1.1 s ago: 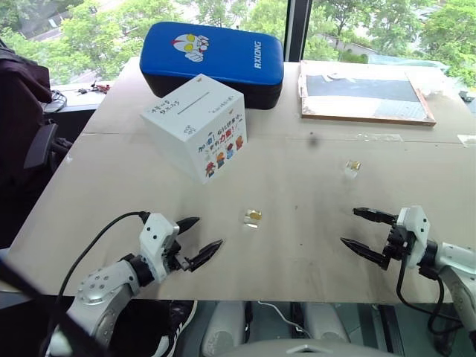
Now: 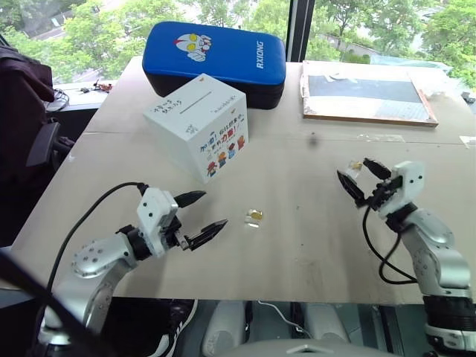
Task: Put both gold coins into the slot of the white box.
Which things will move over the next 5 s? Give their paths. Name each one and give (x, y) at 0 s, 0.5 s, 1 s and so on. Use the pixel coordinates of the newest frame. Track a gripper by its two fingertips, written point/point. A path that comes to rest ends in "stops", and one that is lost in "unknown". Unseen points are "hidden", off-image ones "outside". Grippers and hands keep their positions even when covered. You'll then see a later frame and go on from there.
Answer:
gold coin: (356, 165) (354, 164) (341, 152) (299, 127) (270, 132) (245, 131) (212, 121) (178, 110) hidden hidden hidden
left gripper: (206, 193)/(228, 220) (221, 176)/(237, 212) (221, 169)/(236, 198) (234, 137)/(246, 145) (248, 130)/(254, 134) (241, 125)/(243, 127) (210, 115)/(212, 117) (179, 105)/(181, 108) (174, 99)/(183, 106) (179, 113)/(191, 131) (191, 180)/(194, 207)
right gripper: (363, 160)/(337, 170) (362, 158)/(343, 160) (343, 152)/(339, 153) (303, 126)/(299, 127) (274, 131)/(271, 132) (267, 131)/(262, 135) (279, 122)/(269, 135) (291, 114)/(277, 134) (292, 115)/(277, 138) (286, 138)/(273, 161) (266, 188)/(257, 213)

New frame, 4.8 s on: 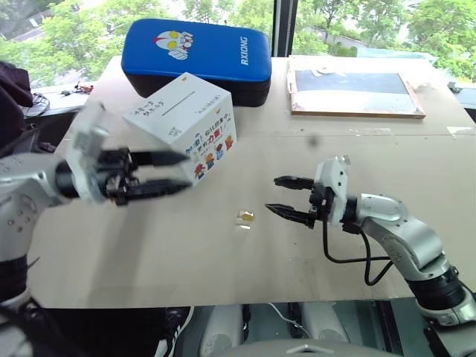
gold coin: (252, 216) (252, 216) (250, 211) (252, 189) (247, 145) (246, 130) (229, 123) (201, 114) (173, 104) hidden hidden
left gripper: (189, 157)/(192, 184) (194, 214)/(196, 242) (198, 210)/(201, 237) (212, 190)/(216, 215) (228, 136)/(234, 144) (237, 124)/(240, 127) (223, 119)/(225, 121) (197, 110)/(199, 112) (171, 101)/(173, 103) (165, 88)/(172, 94) (161, 70)/(176, 83)
right gripper: (274, 181)/(265, 205) (254, 199)/(246, 224) (250, 208)/(249, 212) (254, 187)/(252, 190) (251, 142)/(249, 145) (250, 126)/(248, 129) (255, 121)/(249, 129) (263, 116)/(252, 130) (271, 110)/(255, 131) (278, 113)/(261, 134) (288, 120)/(271, 141)

